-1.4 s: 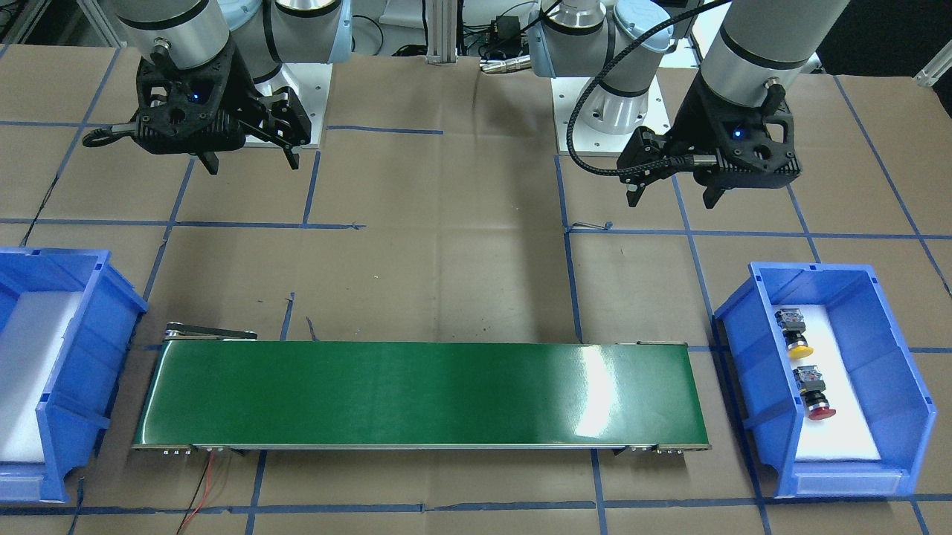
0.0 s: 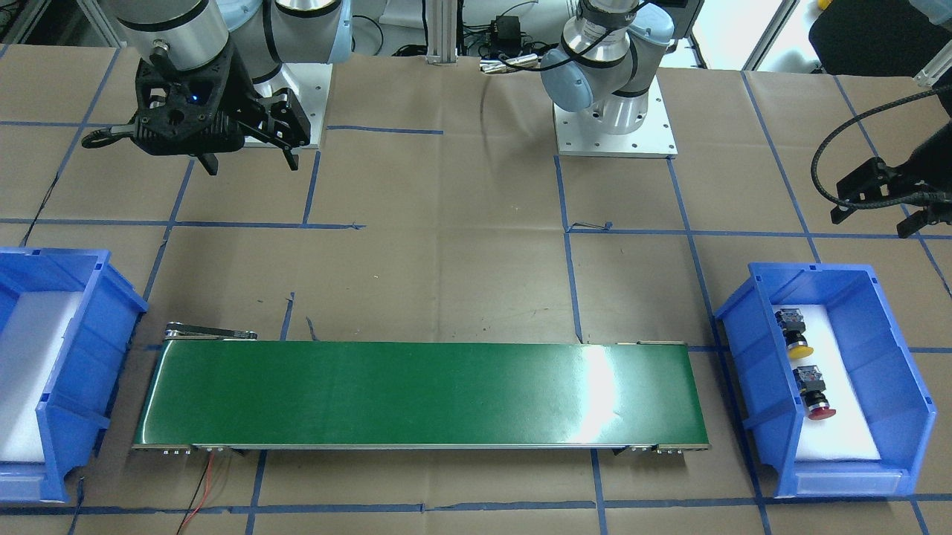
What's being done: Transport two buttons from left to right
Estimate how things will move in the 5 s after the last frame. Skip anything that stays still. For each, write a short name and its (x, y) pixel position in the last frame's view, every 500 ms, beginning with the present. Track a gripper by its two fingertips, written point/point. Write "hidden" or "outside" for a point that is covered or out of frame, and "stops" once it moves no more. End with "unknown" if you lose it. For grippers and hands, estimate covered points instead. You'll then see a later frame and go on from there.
yellow push button: (794, 333) (794, 333) (794, 333) (794, 333) (794, 333) (794, 333) (794, 333) (796, 333) (799, 334) (835, 325) (879, 315)
robot's left gripper: (897, 241)/(836, 229) (869, 273)/(811, 266) (855, 293)/(800, 288) (852, 300)/(798, 295) (840, 316)/(789, 313) (836, 322)/(785, 319) (823, 328)/(773, 327) (821, 334)/(772, 333) (810, 339)/(783, 338) (841, 335)/(818, 335) (895, 316)/(869, 314)

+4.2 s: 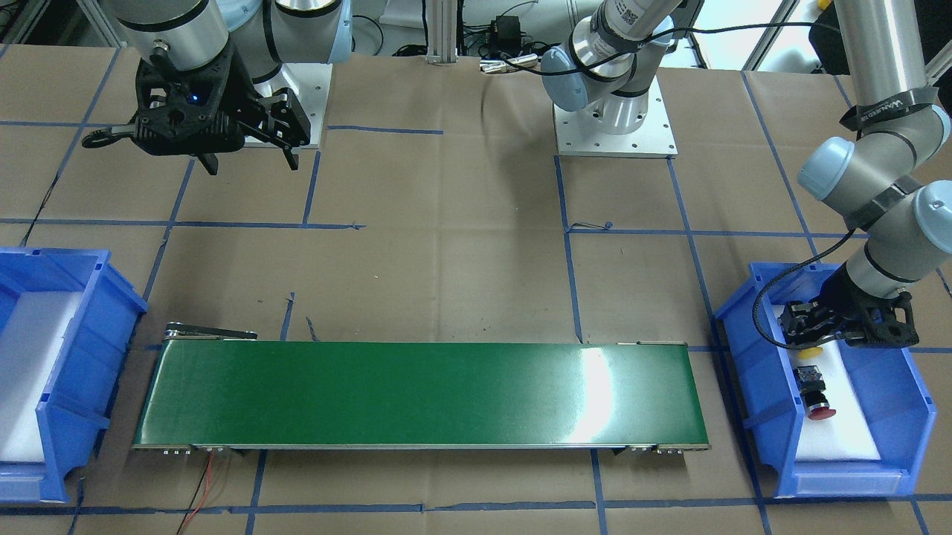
yellow push button: (800, 334) (857, 319) (872, 321) hidden hidden hidden (601, 392) (591, 392) (576, 389) (562, 388) (546, 388)
robot's left gripper: (812, 339)/(790, 339) (864, 325)/(840, 324) (893, 321)/(865, 318) (763, 348)/(733, 343) (641, 394)/(613, 390) (623, 395)/(598, 391) (627, 391)/(600, 388) (659, 387)/(596, 381) (691, 352)/(620, 345) (793, 356)/(723, 355) (892, 351)/(823, 348)

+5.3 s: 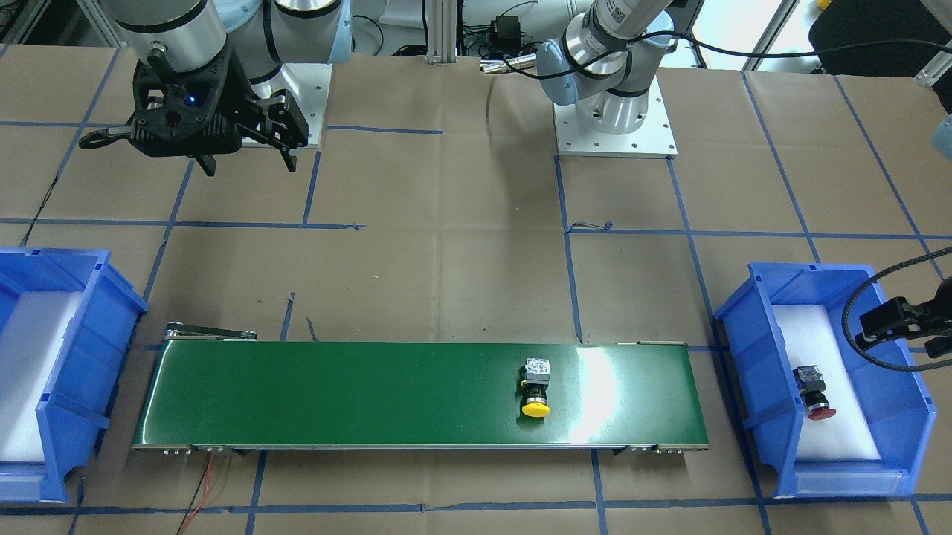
yellow push button: (535, 388) (523, 388) (509, 388) (493, 388) (477, 388) (462, 388) (446, 388) (430, 388) (415, 388) (401, 388) (386, 387)
red push button: (814, 392) (814, 392) (814, 392) (814, 392) (815, 393) (827, 389) (856, 376) (884, 359) (832, 365) (755, 377) (710, 385)
robot's left gripper: (925, 350)/(860, 344) (914, 366)/(853, 362) (880, 378)/(822, 375) (852, 385)/(797, 383) (844, 393)/(792, 391) (831, 397)/(806, 396) (856, 388)/(831, 386) (892, 360)/(865, 358) (868, 363)/(840, 360) (781, 376)/(751, 373) (704, 380)/(675, 378)
robot's right gripper: (292, 168)/(218, 172) (292, 168)/(219, 172) (292, 168)/(219, 172) (292, 168)/(219, 172) (291, 168)/(217, 172) (289, 169)/(216, 173) (289, 169)/(216, 173) (289, 170)/(215, 174) (289, 197)/(215, 201) (291, 262)/(217, 267) (293, 274)/(220, 279)

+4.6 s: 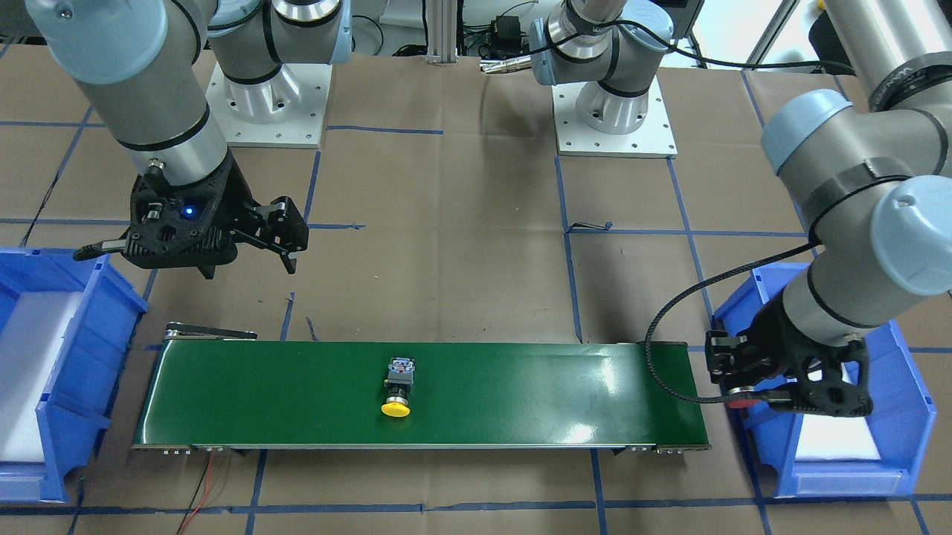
yellow push button: (397, 388) (383, 387) (368, 387) (354, 386) (344, 386) (329, 386) (314, 386) (299, 386) (281, 386) (253, 389) (226, 392)
red push button: (736, 380) (701, 386) (665, 392) (633, 397) (631, 398) (617, 398) (603, 397) (588, 397) (572, 397) (556, 397) (542, 397)
robot's left gripper: (757, 377)/(727, 375) (694, 381)/(666, 379) (665, 398)/(638, 396) (650, 400)/(625, 399) (662, 397)/(616, 396) (687, 375)/(623, 374) (709, 303)/(639, 300) (701, 232)/(629, 228) (692, 220)/(620, 215) stops
robot's right gripper: (292, 268)/(218, 272) (295, 277)/(223, 282) (313, 304)/(245, 310) (303, 303)/(237, 308) (296, 314)/(231, 316) (292, 351)/(227, 350) (294, 375)/(229, 373) (301, 380)/(239, 379) (308, 384)/(249, 382) (294, 386)/(262, 386) (221, 387)/(191, 385)

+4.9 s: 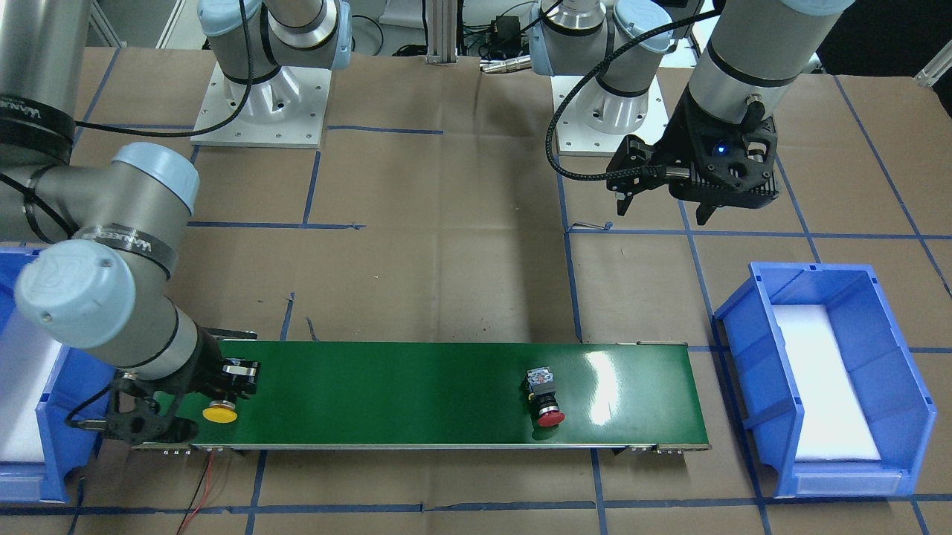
yellow push button: (226, 392) hidden hidden hidden (24, 334) (44, 329) (59, 324) stops
red push button: (544, 397) (529, 397) (513, 397) (498, 397) (483, 397) (467, 397) (452, 397) (436, 397) (420, 397) (401, 397) (384, 397)
robot's right gripper: (242, 390)/(213, 388) (73, 353)/(39, 349) outside (24, 334)/outside (59, 335)/(33, 336) (82, 324)/(57, 325) (78, 324)/(24, 325) (37, 307)/outside (34, 298)/outside (194, 294)/(115, 292) (246, 296)/(168, 297)

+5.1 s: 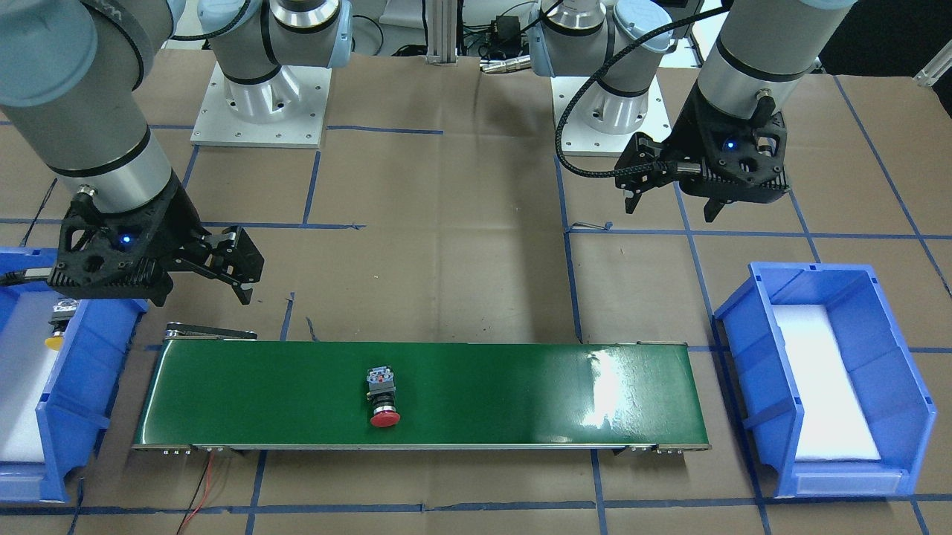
red push button: (382, 397) (373, 397) (354, 397) (334, 397) (316, 397) (302, 397) (272, 394) (190, 382) (107, 370) hidden hidden
robot's right gripper: (247, 297)/(169, 299) (255, 314)/(181, 316) (259, 328)/(186, 330) (266, 349)/(196, 352) (293, 371)/(228, 375) (305, 382)/(245, 385) (310, 388)/(253, 391) (279, 395)/(251, 396) (148, 370)/(116, 367) outside outside

